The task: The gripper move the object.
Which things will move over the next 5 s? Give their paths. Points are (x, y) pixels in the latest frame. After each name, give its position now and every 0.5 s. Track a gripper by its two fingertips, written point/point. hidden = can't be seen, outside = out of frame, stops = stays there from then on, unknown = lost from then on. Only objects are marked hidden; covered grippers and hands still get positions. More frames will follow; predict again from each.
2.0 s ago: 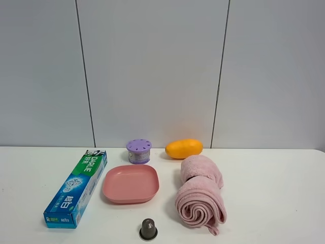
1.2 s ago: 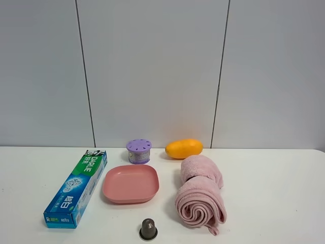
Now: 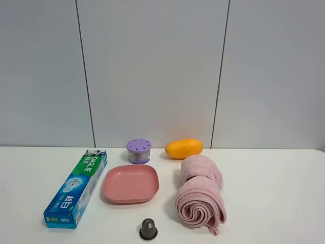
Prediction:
black robot gripper: outside outside outside outside (156, 37)/(189, 45) (113, 173)/(159, 157) (116, 204)/(158, 184) (121, 230)/(158, 207) (126, 242)/(160, 217) (129, 240)/(157, 219) (134, 243)/(161, 222)

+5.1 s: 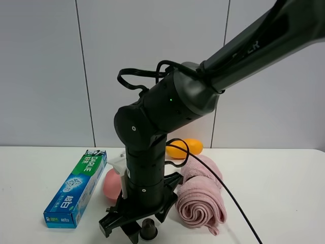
dark metallic coffee capsule: (148, 230) (148, 230) (149, 230) (161, 196) (177, 152) (221, 139) (277, 176) (268, 182) (258, 188) (247, 193) (244, 196)
black robot gripper: (136, 243)/(161, 223) (137, 243)/(160, 226) (141, 243)/(156, 230) (153, 209)/(167, 198) (168, 164)/(184, 155) (210, 149)/(227, 143) (265, 184)/(282, 178) (257, 189)/(273, 185) (249, 194)/(265, 192) (238, 198)/(254, 197) (235, 200)/(253, 198)

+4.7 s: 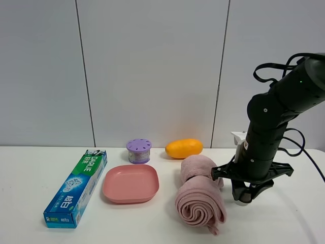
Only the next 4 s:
black robot gripper: (236, 200)/(252, 199) (235, 200)/(254, 197) (235, 191)/(260, 188) (255, 143)/(293, 140) (278, 98)/(324, 96) outside outside outside outside

